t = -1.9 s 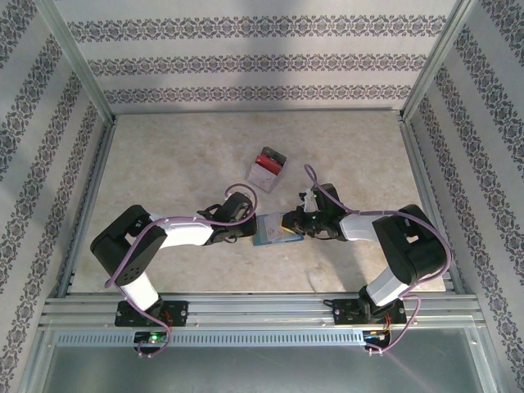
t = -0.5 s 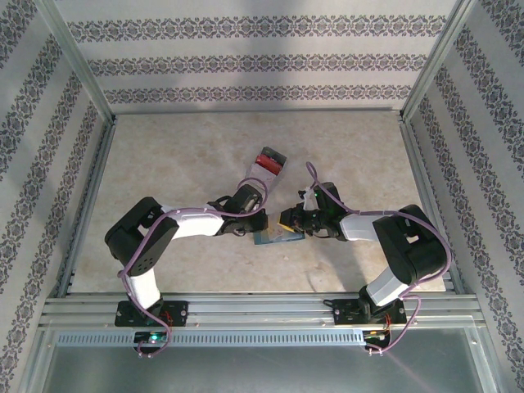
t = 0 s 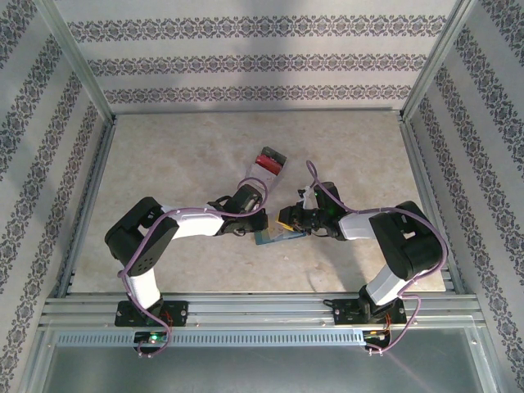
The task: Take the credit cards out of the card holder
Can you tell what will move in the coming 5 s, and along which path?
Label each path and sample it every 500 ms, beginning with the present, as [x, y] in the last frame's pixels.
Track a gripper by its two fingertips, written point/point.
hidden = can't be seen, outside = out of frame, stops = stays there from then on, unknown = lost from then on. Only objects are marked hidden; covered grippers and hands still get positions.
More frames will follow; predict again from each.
blue card holder: [280, 227] [280, 227] [279, 228] [276, 229] [273, 229] [271, 228] stops
pale pink credit card: [279, 225] [279, 225] [281, 225] [280, 225] [281, 224] [283, 219] [285, 215] [281, 202] [276, 186] [271, 176] [266, 172]
robot's left gripper: [267, 222]/[269, 222] [266, 222]/[268, 222] [266, 222]/[267, 222] [264, 223]/[265, 223] [257, 222]/[261, 222] [249, 219]/[259, 218] [223, 207]/[250, 206] [209, 208]/[236, 206] [205, 212]/[233, 209] [207, 212]/[234, 209] [209, 215]/[236, 211]
robot's right gripper: [275, 219]/[278, 222] [275, 221]/[277, 223] [280, 221]/[281, 222] [281, 221]/[282, 222] [285, 223]/[285, 224] [286, 220]/[287, 221] [285, 213]/[286, 213] [280, 192]/[280, 192] [275, 179]/[276, 179] [273, 171]/[274, 171] [266, 167]/[267, 167]

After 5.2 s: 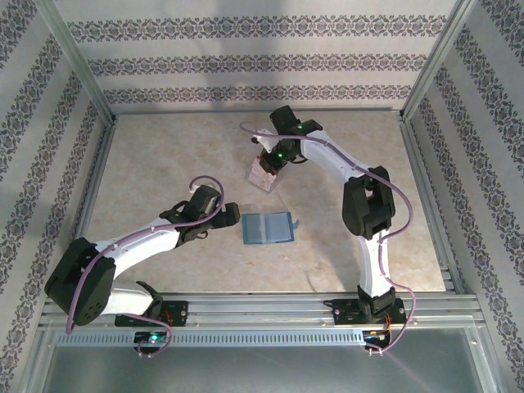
robot's left gripper: [209, 214]/[236, 210] [210, 214]/[236, 209] [209, 214]/[236, 209] [209, 214]/[236, 208] [209, 214]/[236, 208] [209, 213]/[236, 208] [209, 212]/[235, 206] [195, 203]/[222, 197] [162, 186]/[193, 184] [148, 182]/[178, 181] [161, 186]/[188, 188]
robot's right gripper: [264, 167]/[264, 167] [261, 166]/[262, 166] [261, 168]/[261, 168] [261, 170]/[262, 170] [261, 172]/[263, 171] [262, 173]/[263, 171] [270, 168]/[272, 166] [304, 183]/[316, 178] [341, 188]/[373, 188] [357, 190]/[388, 196] [353, 189]/[383, 191]

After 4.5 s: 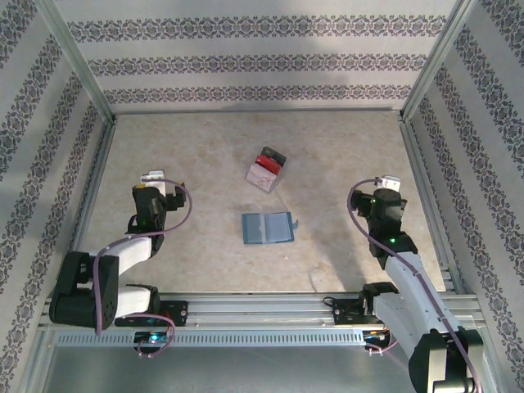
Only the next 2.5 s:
robot's left gripper: [148, 182]/[178, 181] [161, 186]/[188, 188] [160, 177]/[186, 179] stops
robot's right gripper: [357, 190]/[388, 196] [353, 188]/[383, 191] [349, 184]/[379, 186] [343, 186]/[370, 187] [339, 173]/[366, 172] [331, 178]/[356, 174]

